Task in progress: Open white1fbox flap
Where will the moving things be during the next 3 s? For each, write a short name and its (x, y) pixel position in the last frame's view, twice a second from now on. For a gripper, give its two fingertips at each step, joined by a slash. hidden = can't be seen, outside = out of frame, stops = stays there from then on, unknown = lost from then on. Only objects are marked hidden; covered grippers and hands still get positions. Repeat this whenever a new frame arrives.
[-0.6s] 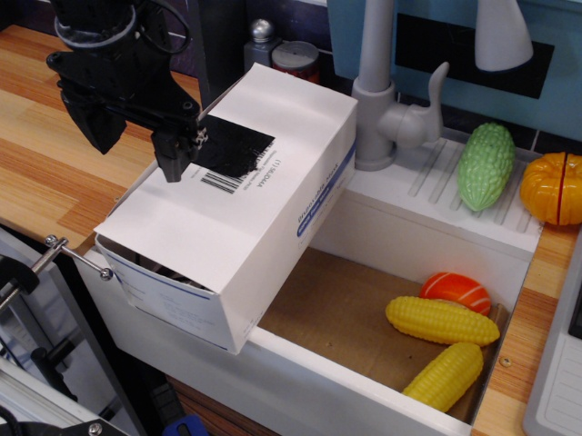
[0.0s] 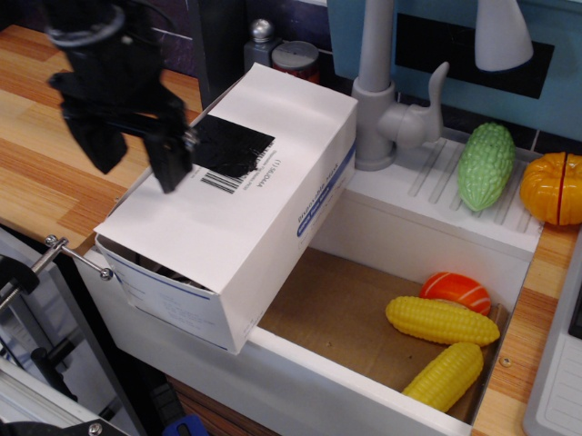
white cardboard box with flap: (229, 204) (229, 204) (232, 205) (240, 207) (248, 209) (249, 216) (250, 221)
black robot gripper: (105, 172)/(169, 191) (118, 189)/(168, 196) (130, 198)/(174, 197) (143, 194)/(190, 189) (165, 172)/(226, 169) (292, 130)/(378, 122) (368, 105)/(469, 94)

